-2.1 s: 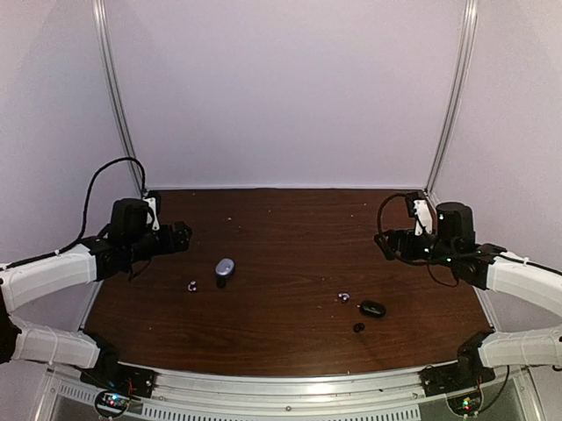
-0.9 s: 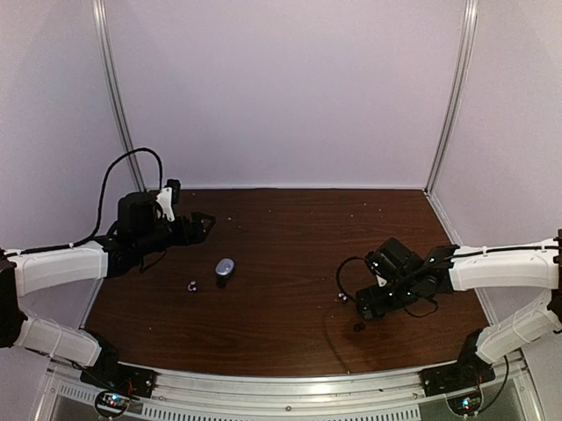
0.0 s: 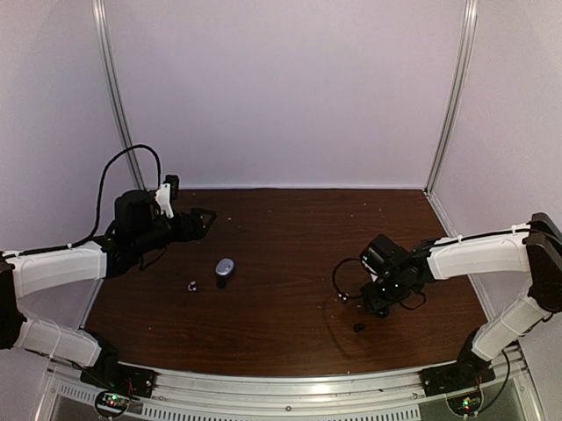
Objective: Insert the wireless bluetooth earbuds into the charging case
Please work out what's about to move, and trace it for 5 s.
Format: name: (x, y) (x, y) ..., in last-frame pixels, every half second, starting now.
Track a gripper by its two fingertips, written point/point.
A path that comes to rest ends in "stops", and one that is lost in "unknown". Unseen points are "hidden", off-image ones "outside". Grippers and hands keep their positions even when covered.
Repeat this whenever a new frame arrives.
black charging case: (375, 310) (375, 310) (365, 296) (337, 268) (303, 282) hidden hidden hidden hidden (250, 264) (260, 280)
robot's left gripper: (191, 217)/(216, 215) (192, 217)/(216, 215) (194, 220)/(218, 218) (204, 223)/(223, 223) (253, 255)/(262, 261) (280, 269)/(283, 276) (286, 276)/(289, 281) (290, 278)/(292, 280) (279, 270)/(281, 272) (241, 257)/(244, 260) (253, 274)/(254, 281)
robot's right gripper: (366, 304)/(384, 296) (364, 311)/(382, 304) (367, 310)/(379, 304) (324, 269)/(334, 259) (296, 287)/(304, 270) (291, 286)/(298, 268) (289, 285)/(297, 267) (287, 287)/(294, 269) (285, 292)/(302, 257) (295, 283)/(312, 253) (278, 295)/(282, 276)

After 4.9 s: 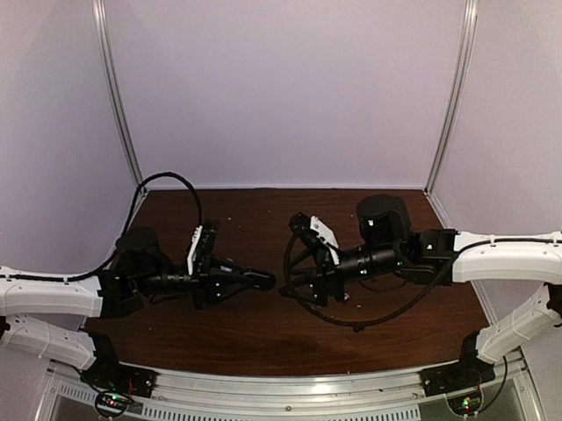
black charging case: (259, 280) (263, 284) (262, 285) (262, 284) (261, 283) (261, 281) (262, 280) (263, 280) (266, 277) (233, 243) (204, 231)
robot's left gripper: (252, 274)/(252, 281) (259, 279)/(259, 287) (260, 279)/(259, 287) (260, 276)/(259, 290) (266, 285)/(265, 298) (266, 283)/(266, 291) (267, 281)/(266, 289) (267, 283)/(266, 291) (267, 284)/(267, 292) (240, 255)/(241, 260) (206, 237)/(210, 240)
robot's right gripper: (280, 292)/(284, 272) (270, 297)/(272, 280) (272, 295)/(272, 287) (271, 294)/(272, 286) (271, 293)/(272, 284) (271, 290)/(272, 282) (271, 291)/(274, 273) (271, 278)/(276, 263) (276, 264)/(283, 250) (296, 238)/(305, 225) (255, 277)/(264, 270)

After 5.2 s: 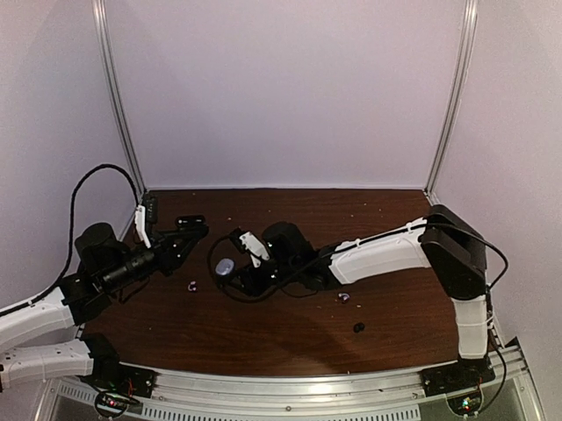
black earbud: (220, 282) (220, 282) (220, 282) hidden hidden hidden hidden (298, 313) (301, 318) (304, 318) (306, 318)
robot's right gripper: (229, 282)/(237, 276) (217, 287)/(225, 282) (216, 283)/(224, 279) (216, 281)/(226, 276) (213, 277)/(222, 271) (216, 276)/(220, 273) (252, 289)/(255, 286) (295, 315)/(298, 313) (299, 319)/(302, 316) (301, 319)/(306, 315) (305, 320)/(311, 314)

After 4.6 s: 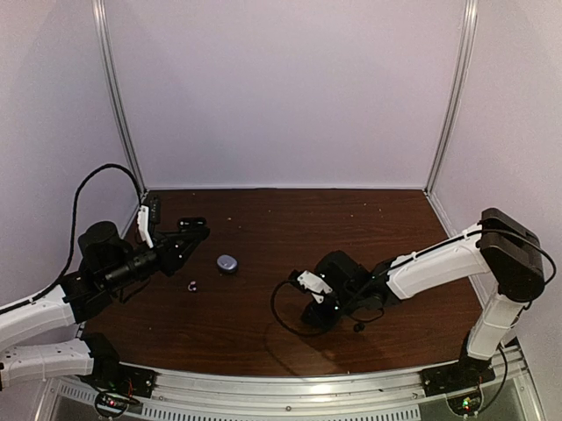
black charging case: (192, 226) (194, 227) (195, 227) (195, 227) (195, 227) (196, 228) (196, 228) (196, 229) (210, 238) (227, 265) (244, 277)
black earbud: (306, 318) (307, 317) (307, 316) (308, 316) (313, 320) (316, 324) (317, 324) (317, 324) (313, 306) (305, 264) (275, 267)
robot's left gripper: (195, 234)/(199, 236) (197, 235)/(201, 236) (197, 235)/(202, 236) (198, 235)/(202, 237) (198, 235)/(202, 237) (198, 235)/(203, 237) (198, 235)/(203, 237) (198, 236)/(203, 237) (208, 241)/(211, 244) (227, 269)/(227, 277) (248, 280)/(247, 290)
robot's right gripper: (303, 319)/(308, 315) (307, 319)/(312, 313) (307, 316)/(311, 312) (307, 318)/(311, 314) (315, 326)/(319, 321) (315, 328)/(320, 323) (318, 326)/(322, 321) (318, 322)/(319, 321) (317, 308)/(317, 308) (315, 251)/(315, 251) (279, 260)/(279, 260)

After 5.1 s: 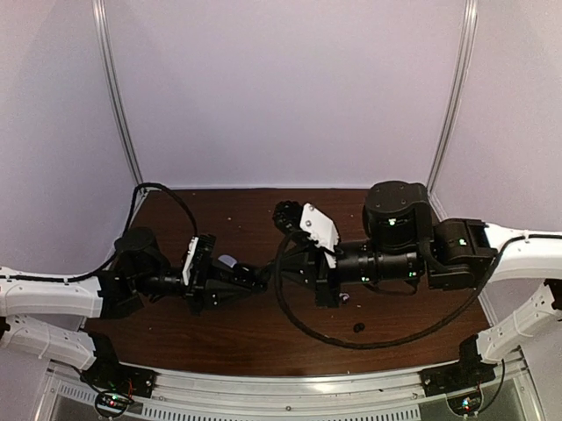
robot's right gripper: (268, 268)/(268, 268) (252, 273)/(252, 273) (253, 276)/(253, 276) (255, 274)/(255, 274) (251, 280)/(251, 280) (250, 281)/(250, 281) (251, 279)/(251, 279) (247, 285)/(247, 285) (246, 285)/(246, 285) (243, 289)/(246, 282) (246, 291)/(252, 276)

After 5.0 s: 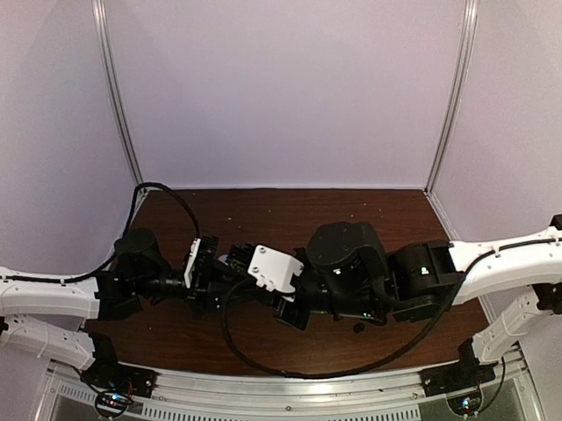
black charging case: (249, 284) (249, 282) (251, 282) (254, 281) (256, 281) (258, 278) (261, 274) (259, 273) (256, 275) stops
robot's right gripper: (246, 291)/(252, 276) (253, 285)/(256, 275) (250, 284)/(253, 277) (252, 277)/(254, 272) (251, 278)/(251, 278) (253, 281)/(257, 273) (317, 261)/(327, 248) (354, 310)/(361, 305) (370, 337)/(373, 336) (351, 322)/(353, 321) (341, 306)/(344, 304)

